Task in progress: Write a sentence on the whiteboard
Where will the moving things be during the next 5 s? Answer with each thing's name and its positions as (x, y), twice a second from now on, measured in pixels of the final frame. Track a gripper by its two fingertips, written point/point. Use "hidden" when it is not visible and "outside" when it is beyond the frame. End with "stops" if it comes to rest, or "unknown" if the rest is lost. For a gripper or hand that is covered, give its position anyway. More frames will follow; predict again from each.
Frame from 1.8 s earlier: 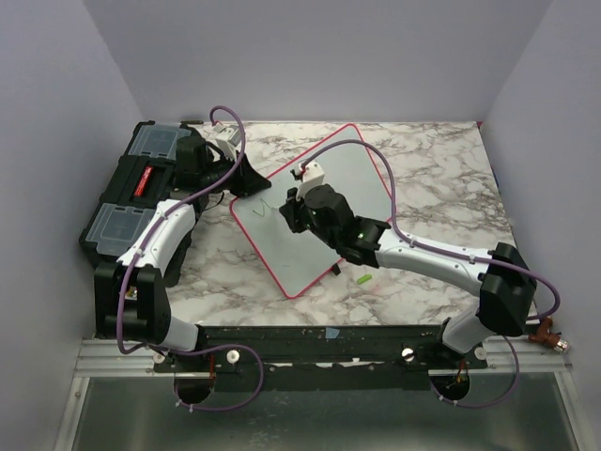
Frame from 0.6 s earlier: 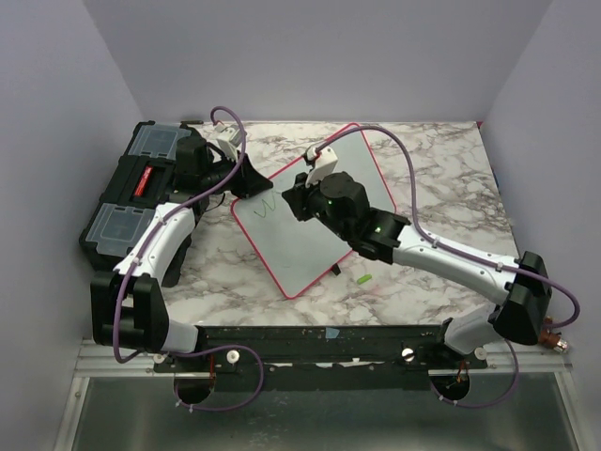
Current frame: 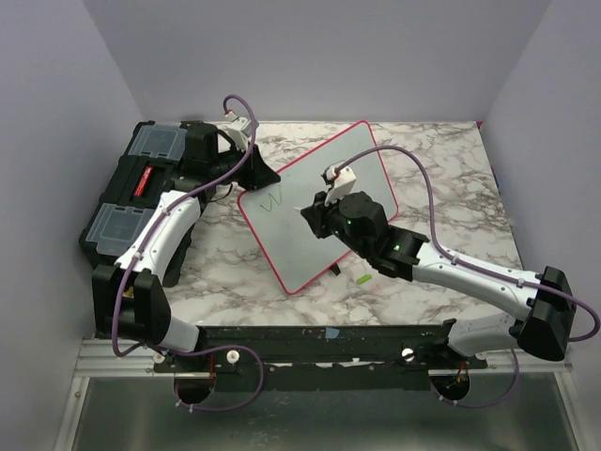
white marker with green ink: (308, 214) (306, 208) (304, 201) (300, 199) (296, 200) (295, 202) (297, 204) (295, 197) (297, 200) (302, 201) (302, 192)
robot's right gripper: (304, 209)/(306, 208) (302, 196)/(304, 195) (301, 193)/(303, 192) (296, 196)/(298, 195) (291, 195)/(293, 194) (291, 200)/(293, 199) (294, 200)/(296, 199) (292, 192)/(294, 192) (294, 197)/(296, 196) (301, 199)/(303, 198) (297, 185)/(299, 184)

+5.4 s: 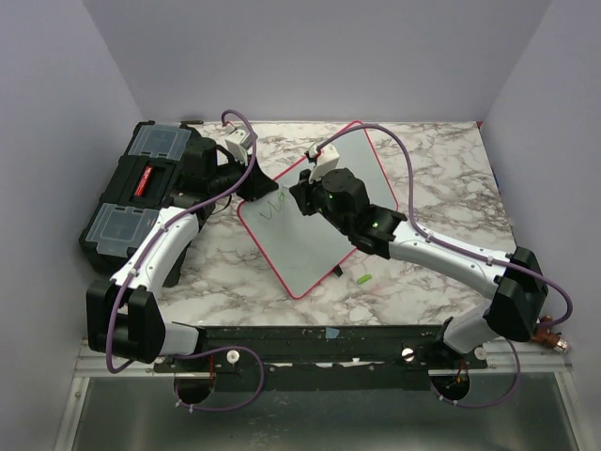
white marker with green ink: (296, 192) (301, 200) (304, 205) (302, 203) (298, 197) (298, 191) (311, 179) (313, 189) (311, 199) stops
robot's right gripper: (292, 188)/(294, 187) (297, 194)/(299, 193) (299, 203)/(301, 202) (296, 199)/(298, 198) (295, 193)/(297, 192) (295, 184)/(298, 183) (307, 174)/(309, 173) (308, 187)/(310, 186) (308, 195)/(310, 194) stops

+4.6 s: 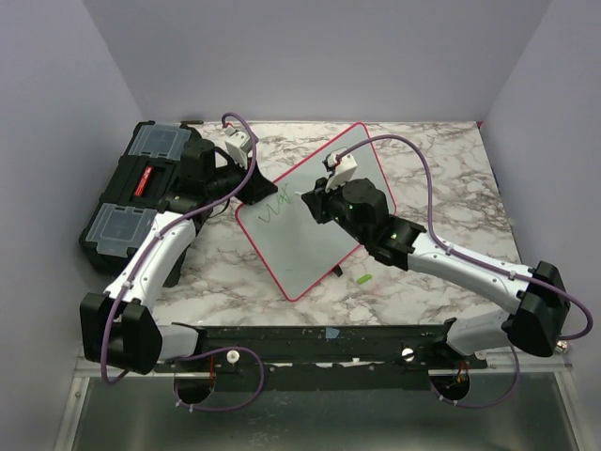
robot's right gripper: (304, 194)/(306, 193) (303, 194)/(305, 193) (301, 192)/(303, 191) (298, 194)/(300, 193) (302, 199)/(304, 198) (300, 195)/(302, 194) (301, 185)/(303, 185) (306, 191)/(308, 191) (307, 193)/(309, 192) (303, 185)/(305, 184) (307, 180)/(309, 179)

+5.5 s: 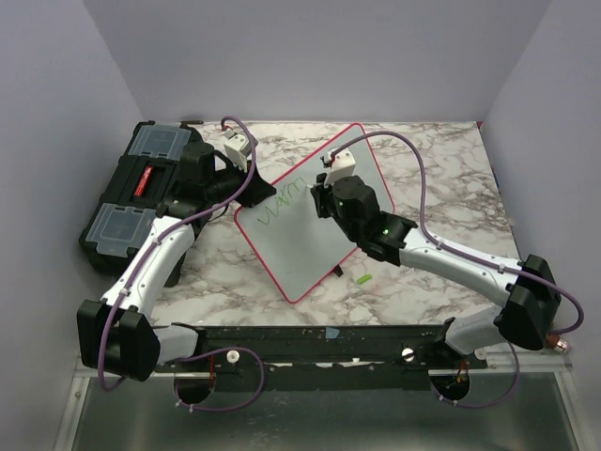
white marker with green ink: (317, 193) (317, 189) (317, 186) (317, 183) (321, 180) (322, 175) (320, 170) (318, 172) (320, 179) (324, 186) (326, 182)
robot's right gripper: (314, 188)/(316, 187) (321, 180)/(323, 179) (319, 179)/(322, 178) (314, 178)/(316, 177) (319, 174)/(321, 174) (320, 173)/(322, 173) (316, 166)/(318, 165) (313, 167)/(315, 167) (316, 176)/(318, 175) (320, 184)/(322, 183) (323, 179)/(325, 179)

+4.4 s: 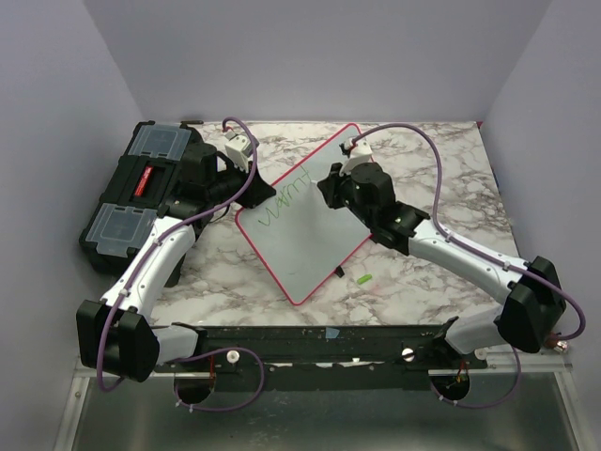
white marker with green ink: (324, 187) (326, 183) (327, 179) (327, 172) (325, 169) (325, 172) (331, 183) (326, 174) (327, 173) (330, 174) (333, 180)
robot's right gripper: (319, 184)/(321, 183) (323, 182)/(325, 181) (325, 174)/(327, 174) (325, 165)/(328, 164) (320, 162)/(322, 162) (322, 167)/(324, 166) (326, 182)/(328, 182) (322, 171)/(324, 170) (323, 166)/(325, 166) (325, 167)/(327, 166) (330, 176)/(332, 176)

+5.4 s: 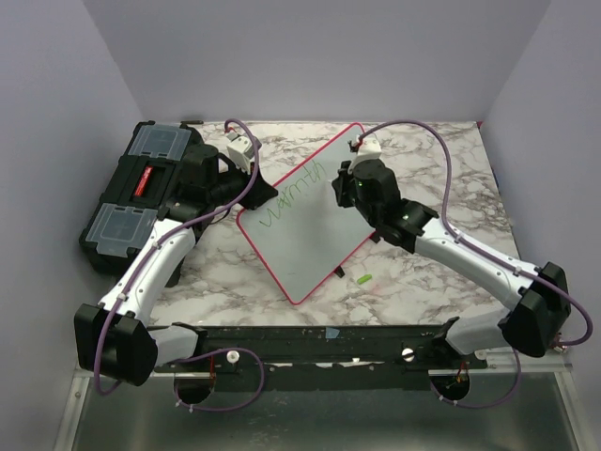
white marker with green ink: (338, 185) (354, 190) (349, 219) (318, 241) (304, 254) (298, 254) (288, 246) (286, 247) (284, 248) (290, 255) (295, 260)
robot's right gripper: (335, 182)/(338, 181) (351, 186)/(353, 185) (345, 214)/(347, 213) (312, 240)/(313, 239) (300, 251)/(302, 250) (293, 251)/(294, 249) (282, 240)/(284, 238) (276, 236)/(278, 234) (277, 240)/(279, 239) (285, 248)/(286, 246) (292, 260)/(293, 258)

